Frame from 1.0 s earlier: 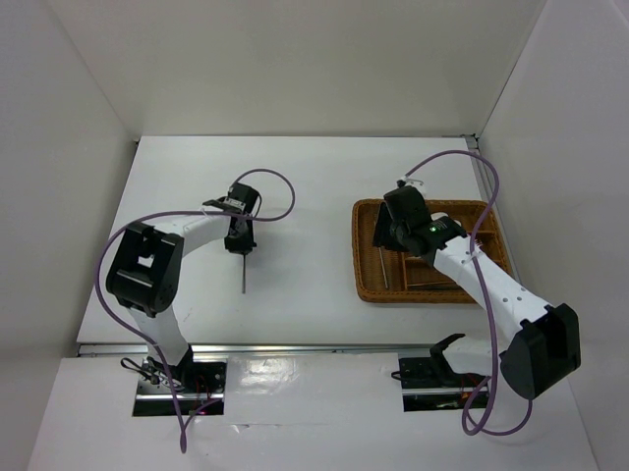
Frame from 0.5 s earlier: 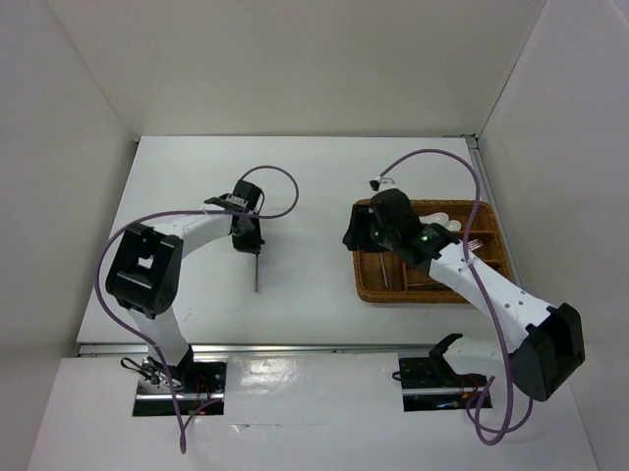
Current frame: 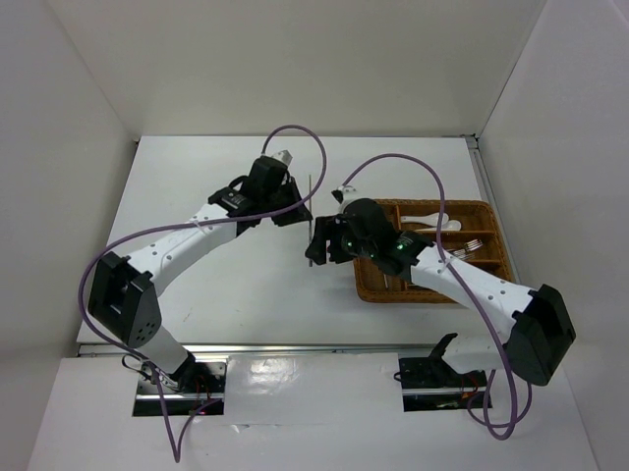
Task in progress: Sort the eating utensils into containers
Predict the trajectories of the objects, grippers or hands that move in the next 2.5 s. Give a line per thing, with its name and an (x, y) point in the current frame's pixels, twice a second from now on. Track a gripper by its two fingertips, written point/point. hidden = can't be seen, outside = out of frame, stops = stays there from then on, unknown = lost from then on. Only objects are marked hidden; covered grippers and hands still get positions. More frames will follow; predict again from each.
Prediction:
thin metal chopstick: (311, 221) (325, 221) (354, 218) (390, 228) (387, 239) (387, 247)
robot's left gripper: (310, 217)/(310, 217) (320, 217)/(320, 217) (289, 216)/(302, 213) (255, 225)/(269, 222) (256, 228)/(271, 224) (253, 214)/(269, 212)
robot's right gripper: (306, 253)/(326, 249) (316, 250)/(320, 249) (354, 247)/(354, 247) (386, 258)/(386, 258) (373, 262)/(392, 263) (365, 224)/(395, 225)

